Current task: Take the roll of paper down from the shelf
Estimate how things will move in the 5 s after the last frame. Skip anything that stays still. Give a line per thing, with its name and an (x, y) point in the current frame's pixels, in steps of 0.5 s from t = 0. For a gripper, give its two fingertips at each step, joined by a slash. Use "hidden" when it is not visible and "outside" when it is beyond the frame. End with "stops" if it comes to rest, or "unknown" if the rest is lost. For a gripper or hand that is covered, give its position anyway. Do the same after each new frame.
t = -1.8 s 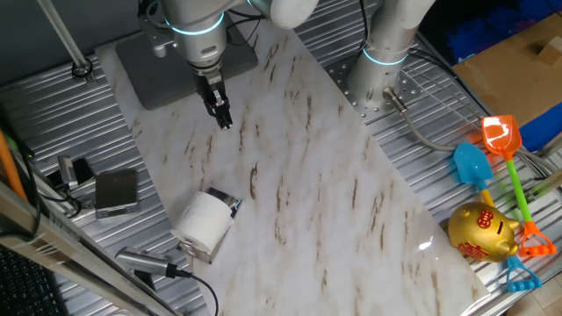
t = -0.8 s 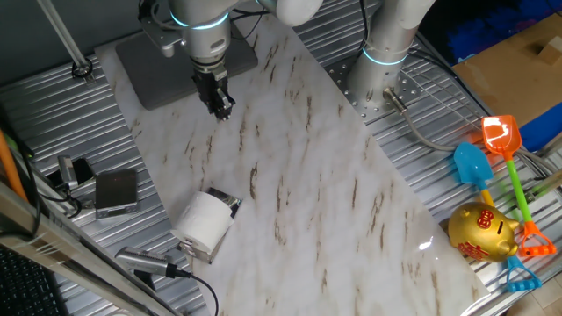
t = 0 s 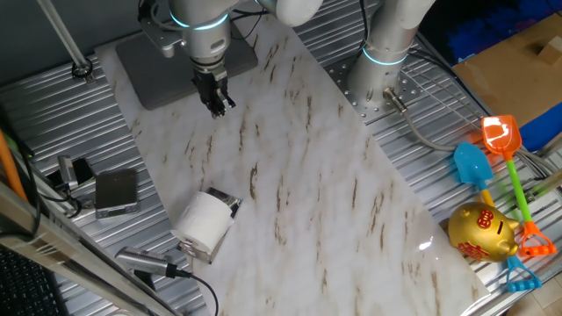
gripper: (217, 116)/(217, 116) (217, 116)/(217, 116) (217, 116)/(217, 116) (210, 119)/(210, 119) (189, 132)/(189, 132) (189, 146)/(189, 146) (190, 156)/(190, 156) (192, 160)/(192, 160) stops

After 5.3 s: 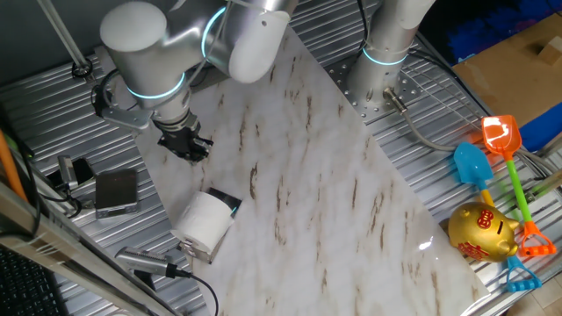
gripper: (195, 165)/(195, 165) (200, 183)/(200, 183) (208, 194)/(199, 191) (219, 203)/(190, 193) (218, 209)/(181, 197) (219, 216)/(183, 202) (220, 220)/(184, 206) (219, 223)/(183, 208) (217, 223)/(186, 209) stops

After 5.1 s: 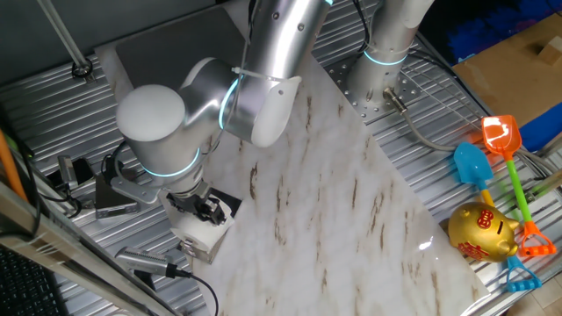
white paper roll: (203, 221) (203, 219) (205, 216) (208, 211) (212, 204) (216, 194) (220, 183) (225, 172) (229, 164) (234, 156) (238, 150)
gripper: (215, 221)/(188, 210) (215, 219)/(188, 208) (218, 215)/(192, 204) (221, 209)/(194, 198) (223, 203)/(197, 193) (228, 193)/(201, 184) (233, 181)/(206, 173) (239, 165)/(212, 158) (248, 150)/(221, 144) (248, 150)/(221, 145) (252, 144)/(225, 139)

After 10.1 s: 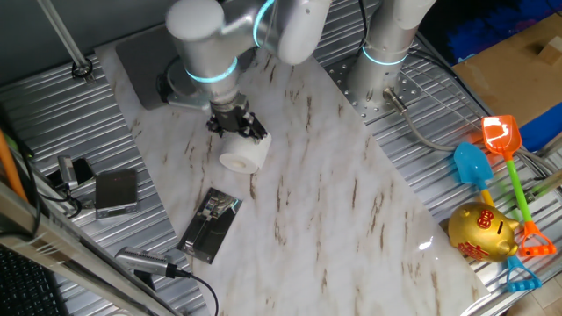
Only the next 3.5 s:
gripper: (257, 139)/(222, 134) (254, 133)/(218, 127) (254, 132)/(218, 126) (248, 132)/(212, 128) (217, 143)/(187, 141) (202, 153)/(174, 151) (194, 154)/(188, 152) (186, 150)/(186, 150)

